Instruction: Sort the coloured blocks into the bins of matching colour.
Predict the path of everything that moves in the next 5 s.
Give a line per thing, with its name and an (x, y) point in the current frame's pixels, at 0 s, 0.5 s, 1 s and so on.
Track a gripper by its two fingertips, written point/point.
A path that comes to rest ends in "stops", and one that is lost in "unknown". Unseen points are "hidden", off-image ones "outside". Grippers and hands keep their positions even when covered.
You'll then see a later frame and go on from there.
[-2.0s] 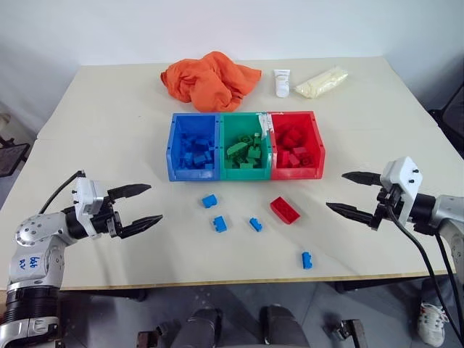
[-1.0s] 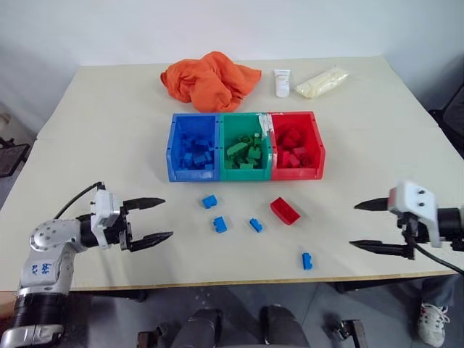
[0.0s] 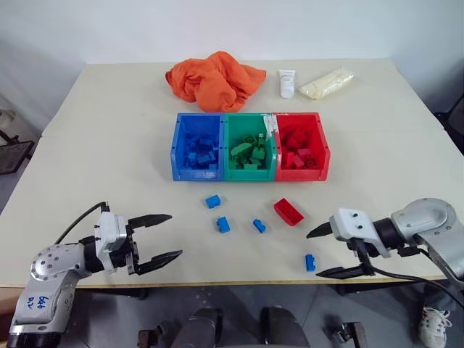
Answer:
narrow blue block: (310, 262) (310, 260) (307, 254) (273, 224) (209, 177) (166, 154) (168, 159) (173, 157) (176, 157) (179, 157) (180, 157)
large red block: (289, 212) (288, 212) (288, 212) (283, 211) (273, 210) (267, 209) (269, 209) (273, 209) (275, 209) (277, 208) (282, 158)
small blue block: (259, 226) (259, 226) (259, 226) (254, 226) (245, 226) (240, 225) (241, 225) (245, 225) (247, 224) stops
blue block: (223, 225) (223, 225) (223, 225) (217, 226) (209, 227) (204, 228) (205, 228) (208, 226) (210, 226) stops
blue block: (212, 202) (212, 202) (212, 202) (207, 203) (198, 205) (191, 206) (193, 205) (197, 204) (200, 203) stops
left gripper: (173, 217)/(183, 251) (170, 221)/(182, 256) (170, 218)/(183, 253) (172, 208)/(185, 242) (175, 197)/(189, 229) (176, 188)/(191, 219) (175, 186)/(191, 217) (176, 187)/(190, 217) (177, 192)/(191, 222) (179, 197)/(193, 227) (182, 194)/(195, 225)
right gripper: (306, 237)/(315, 274) (293, 246)/(303, 279) (293, 246)/(298, 267) (264, 212)/(264, 229) (207, 155)/(202, 173) (169, 107)/(154, 134) (204, 116)/(192, 154) (274, 162)/(264, 198) (276, 178)/(267, 206) (277, 193)/(270, 214) (288, 151)/(276, 167)

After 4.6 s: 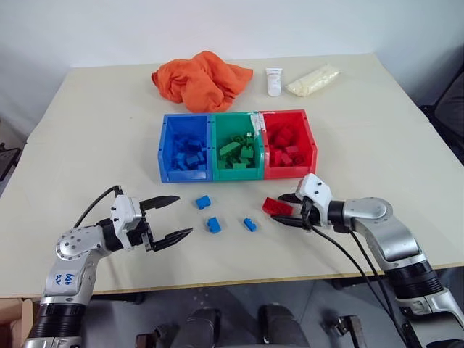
narrow blue block: (180, 157) (180, 157) (175, 157) (180, 157) (180, 157) (180, 157) (175, 157) (167, 159) (165, 159) (168, 159) (177, 157)
large red block: (278, 208) (283, 139) (276, 141) (278, 143) (278, 143) (278, 143) (274, 141) hidden hidden (266, 140) (275, 142)
small blue block: (249, 224) (249, 224) (246, 225) (249, 224) (249, 225) (248, 225) (229, 186) (171, 135) (176, 160) (179, 159) (187, 158)
blue block: (213, 225) (213, 225) (210, 226) (213, 225) (213, 225) (213, 225) (210, 225) (204, 228) (204, 228) (206, 227) (211, 226)
blue block: (203, 202) (203, 202) (199, 203) (203, 202) (203, 202) (203, 202) (199, 203) (192, 205) (191, 206) (193, 205) (200, 203)
left gripper: (180, 198)/(193, 228) (183, 192)/(196, 223) (186, 188)/(199, 218) (178, 198)/(188, 228) (177, 201)/(189, 232) (177, 205)/(190, 236) (177, 203)/(191, 235) (177, 196)/(191, 228) (175, 195)/(190, 226) (166, 205)/(181, 235) (160, 222)/(175, 253)
right gripper: (278, 197)/(270, 216) (292, 134)/(278, 149) (292, 112)/(273, 138) (320, 194)/(315, 225) (286, 206)/(282, 229) (251, 218)/(250, 232) (227, 179)/(224, 194) (171, 128)/(165, 144) (183, 115)/(172, 146) (257, 165)/(255, 197) (294, 184)/(296, 217)

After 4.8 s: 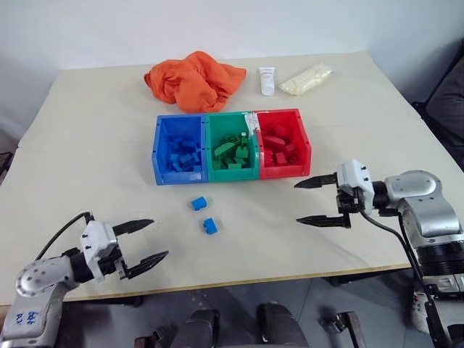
large red block: (273, 141) (279, 142) (281, 143) stops
small blue block: (186, 158) (190, 157) (193, 157) (194, 157) hidden (196, 157) stops
blue block: (210, 226) (213, 225) (215, 225) (216, 225) (215, 188) (204, 144) (197, 154) (197, 158) stops
blue block: (199, 203) (203, 202) (205, 199) (206, 197) (207, 197) (207, 197) (204, 197) (205, 197) (203, 195) (202, 193) (206, 196)
left gripper: (154, 221)/(169, 252) (169, 224)/(184, 256) (202, 215)/(214, 246) (221, 214)/(229, 234) (219, 179)/(228, 193) (203, 135)/(216, 145) (194, 153)/(211, 177) (166, 195)/(179, 225) (179, 201)/(191, 230) (200, 188)/(213, 214) (205, 192)/(214, 208)
right gripper: (294, 186)/(296, 220) (295, 180)/(296, 213) (300, 181)/(297, 214) (306, 183)/(300, 215) (310, 180)/(301, 212) (310, 179)/(301, 212) (310, 179)/(301, 212) (309, 175)/(300, 208) (307, 175)/(300, 208) (310, 178)/(301, 210) (312, 178)/(302, 210)

